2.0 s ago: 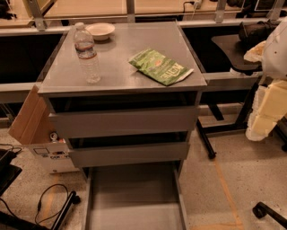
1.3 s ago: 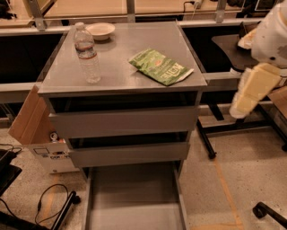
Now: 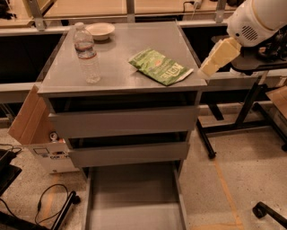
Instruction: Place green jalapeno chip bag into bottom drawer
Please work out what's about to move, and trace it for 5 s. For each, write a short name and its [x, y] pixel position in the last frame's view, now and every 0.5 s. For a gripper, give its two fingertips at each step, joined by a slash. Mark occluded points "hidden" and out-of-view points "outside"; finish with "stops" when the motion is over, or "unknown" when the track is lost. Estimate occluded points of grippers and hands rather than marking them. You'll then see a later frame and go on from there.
green jalapeno chip bag: [160, 67] [160, 67] [160, 67] [160, 67] [160, 68] [159, 67] [158, 64] [161, 59] [168, 44] [185, 58] [209, 98]
robot gripper with yellow fingers: [200, 75]/[217, 44] [178, 67]/[195, 41] [157, 65]/[176, 41] [146, 70]/[167, 47] [141, 74]/[162, 51] [142, 74]/[157, 55] [145, 68]/[151, 59] [149, 62]/[153, 54] [157, 46]/[161, 38] [173, 61]/[176, 51] [197, 101]/[200, 89]

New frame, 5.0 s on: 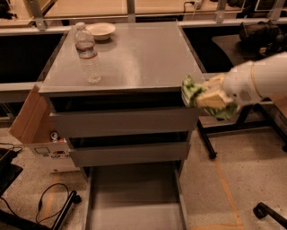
green jalapeno chip bag: [209, 98] [206, 123] [193, 142] [176, 164] [170, 170] [163, 172] [147, 178] [136, 188] [129, 201] [129, 201] [127, 204]
robot gripper with yellow fingers: [197, 101]/[200, 89] [195, 125]/[198, 114] [183, 145]/[186, 135] [167, 166]/[170, 157] [161, 172]/[165, 164] [155, 174]/[158, 166] [139, 180]/[143, 172] [129, 190]/[132, 182] [122, 203]/[126, 196] [122, 203]/[125, 196] [121, 209]/[129, 193]

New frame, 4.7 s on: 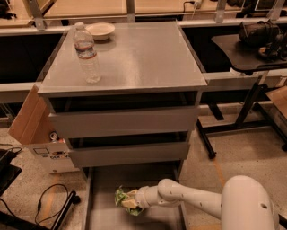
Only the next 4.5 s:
green jalapeno chip bag: [129, 201] [127, 206] [125, 210] stops
robot gripper with yellow fingers: [122, 203]/[125, 196] [121, 211]/[130, 192] [120, 220]/[135, 188] [123, 224]/[138, 189] [124, 225]/[143, 190] [120, 227]/[140, 194] [115, 228]/[136, 198] [119, 227]/[138, 198] [137, 217]/[154, 189] [149, 210]/[165, 184]

